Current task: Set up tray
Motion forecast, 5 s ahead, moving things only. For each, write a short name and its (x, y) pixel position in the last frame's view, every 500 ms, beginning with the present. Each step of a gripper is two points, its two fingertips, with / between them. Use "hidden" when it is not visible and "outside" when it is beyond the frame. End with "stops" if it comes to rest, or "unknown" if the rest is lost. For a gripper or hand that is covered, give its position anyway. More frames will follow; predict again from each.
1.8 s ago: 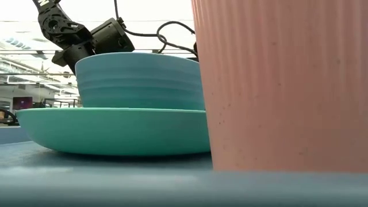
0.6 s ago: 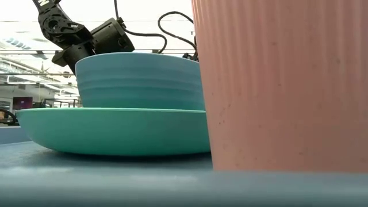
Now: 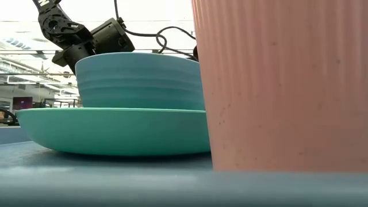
robot's left gripper: (134, 134)/(133, 134) (133, 134)/(133, 134) (130, 136)/(130, 136) (127, 138)/(127, 138) (127, 138)/(127, 138) (127, 138)/(127, 138) (127, 138)/(127, 138) (127, 138)/(127, 138) (125, 139)/(124, 140) (122, 141)/(122, 141) (119, 142)/(119, 142)
robot's right gripper: (175, 134)/(175, 132) (169, 136)/(170, 133) (169, 135)/(169, 133) (170, 125)/(170, 125) (170, 131)/(171, 131) (172, 132)/(172, 132) (173, 133)/(173, 133) (171, 131)/(171, 131) (172, 131)/(172, 131) (167, 124)/(168, 124) (168, 103)/(169, 104)

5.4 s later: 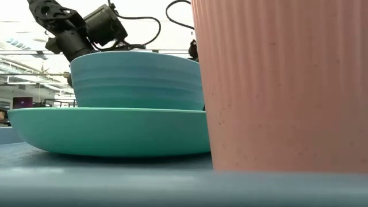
robot's left gripper: (127, 119)/(126, 119) (133, 105)/(133, 105) (135, 104)/(134, 104) (135, 104)/(134, 104) (136, 102)/(136, 102) (137, 102)/(136, 102) (147, 91)/(148, 91) (161, 40)/(163, 40) (185, 33)/(186, 33) (196, 41)/(198, 41) (197, 43)/(206, 40)
robot's right gripper: (184, 100)/(186, 100) (222, 113)/(225, 113) (248, 122)/(255, 121) (261, 130)/(269, 129) (259, 135)/(265, 135) (258, 135)/(258, 135) (221, 102)/(221, 102) (207, 36)/(207, 36) (210, 11)/(210, 11) stops

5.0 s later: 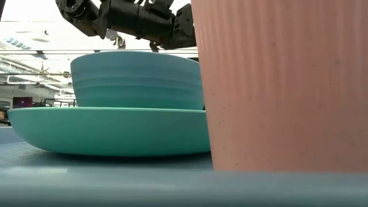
orange-handled spoon: hidden hidden (201, 21) (201, 21) (197, 21) (191, 20) (178, 28) (165, 39) (160, 48) (159, 49) (158, 51)
robot's left gripper: (197, 43)/(206, 40) (198, 45)/(207, 43) (191, 51)/(200, 51) (190, 50)/(199, 51) (195, 49)/(196, 49) (182, 50)/(182, 50) (148, 67)/(148, 67) (135, 72)/(135, 72) (128, 76)/(128, 76) (128, 77)/(128, 76) (124, 80)/(123, 80)
robot's right gripper: (212, 11)/(212, 11) (203, 10)/(203, 10) (198, 9)/(198, 9) (198, 9)/(198, 9) (198, 10)/(198, 10) (195, 10)/(196, 12) (201, 18)/(202, 19) (198, 22)/(198, 28) (193, 23)/(193, 33) (180, 25)/(181, 33) (184, 28)/(184, 35)

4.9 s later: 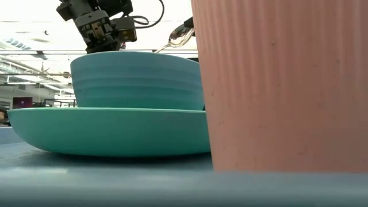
orange-handled spoon: (158, 51) (158, 51) (158, 56) (159, 58) (153, 43) (148, 28) (153, 29) (163, 39) (168, 47) (163, 46) (164, 41)
robot's left gripper: (123, 80)/(123, 80) (123, 80)/(123, 79) (125, 81)/(125, 79) (128, 82)/(128, 81) (126, 83)/(125, 82) (120, 65)/(119, 66) (114, 55)/(115, 58) (114, 40)/(113, 44) (125, 23)/(123, 28) (135, 32)/(131, 39) (136, 32)/(133, 38)
robot's right gripper: (183, 26)/(183, 33) (184, 31)/(184, 33) (185, 39)/(185, 39) (186, 42)/(186, 42) (187, 43)/(187, 43) (186, 41)/(186, 41) (185, 41)/(185, 41) (193, 52)/(193, 52) (201, 60)/(201, 60) (202, 59)/(202, 59) (203, 57)/(203, 57)

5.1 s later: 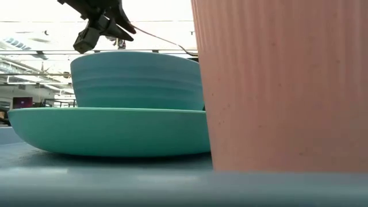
orange-handled spoon: (164, 40) (163, 32) (161, 33) (161, 38) (169, 51) (171, 52) (171, 53) (175, 57) hidden hidden hidden
robot's left gripper: (136, 32)/(133, 39) (135, 35)/(134, 39) (134, 41)/(134, 41) (132, 42)/(132, 42) (137, 34)/(136, 41) (142, 39)/(138, 50) (145, 39)/(143, 45) (146, 47)/(146, 48) (140, 52)/(140, 53) (135, 58)/(135, 58) (126, 62)/(126, 63)
robot's right gripper: (203, 56)/(203, 56) (204, 51)/(204, 51) (203, 49)/(203, 49) (203, 55)/(203, 55) (209, 62)/(209, 62) (209, 63)/(209, 63) (209, 63)/(209, 63) (209, 64)/(210, 64) (208, 62)/(208, 62) (206, 63)/(207, 67) (203, 56)/(203, 63)

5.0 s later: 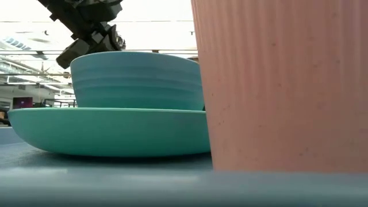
robot's right gripper: (203, 56)/(203, 63) (200, 62)/(197, 63) (199, 75)/(197, 72) (197, 69)/(197, 68) (193, 59)/(193, 59) (197, 62)/(196, 58) (198, 68)/(196, 61) (198, 67)/(196, 63) (199, 67)/(198, 67) stops

